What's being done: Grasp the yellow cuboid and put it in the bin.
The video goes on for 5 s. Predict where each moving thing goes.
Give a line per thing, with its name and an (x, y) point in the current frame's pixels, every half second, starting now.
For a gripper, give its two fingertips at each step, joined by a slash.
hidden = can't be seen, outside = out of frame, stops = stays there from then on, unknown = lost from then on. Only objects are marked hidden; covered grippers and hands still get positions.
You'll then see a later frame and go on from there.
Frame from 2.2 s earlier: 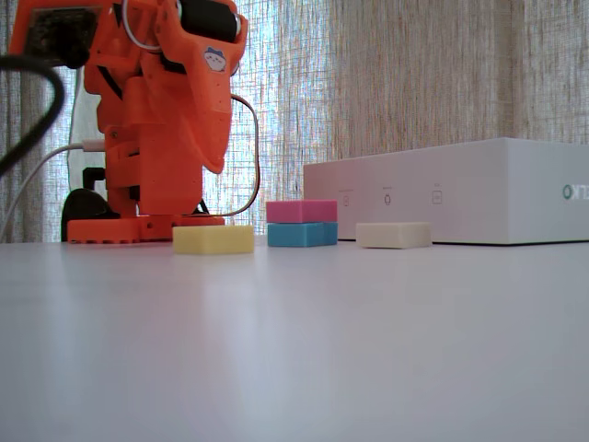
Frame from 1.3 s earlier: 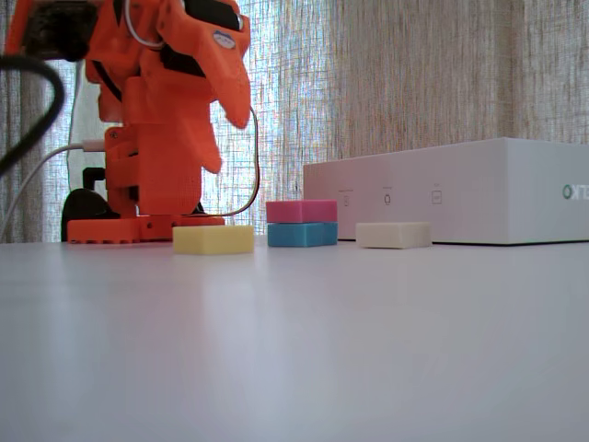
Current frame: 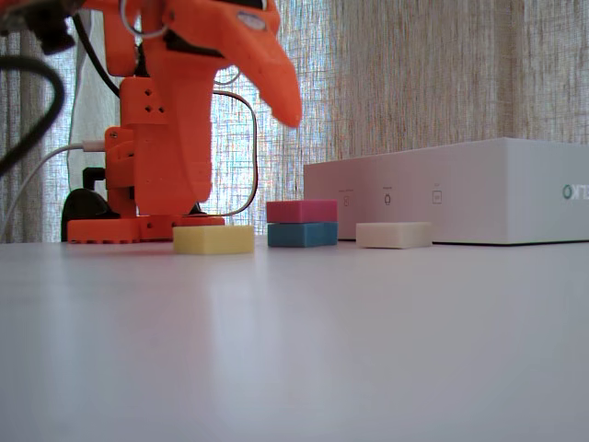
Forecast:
yellow cuboid: (214, 239) (214, 239) (214, 239) (214, 239) (213, 239) (209, 239) (222, 144) (334, 48) hidden hidden hidden
orange gripper: (202, 201)/(294, 125) (192, 220)/(276, 170) (185, 237)/(261, 211) (188, 241)/(258, 232) (191, 241)/(248, 246) (194, 242)/(225, 250) (202, 148)/(238, 148) (312, 63)/(359, 45) (401, 38)/(436, 17) (435, 22)/(445, 8) (425, 32)/(428, 4)

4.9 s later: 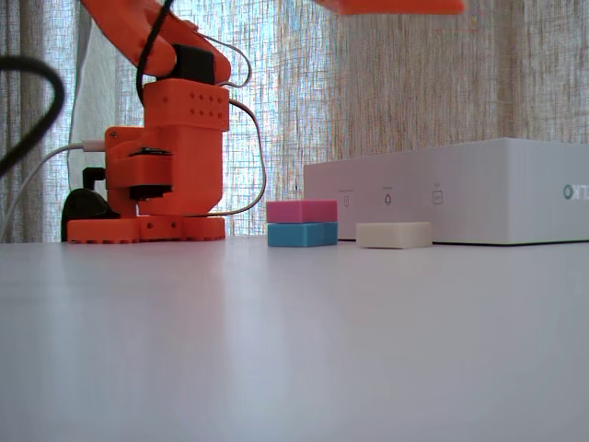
orange gripper: (462, 9)/(451, 0) (277, 123)/(337, 20) (242, 168)/(269, 126) (244, 175)/(249, 164) stops

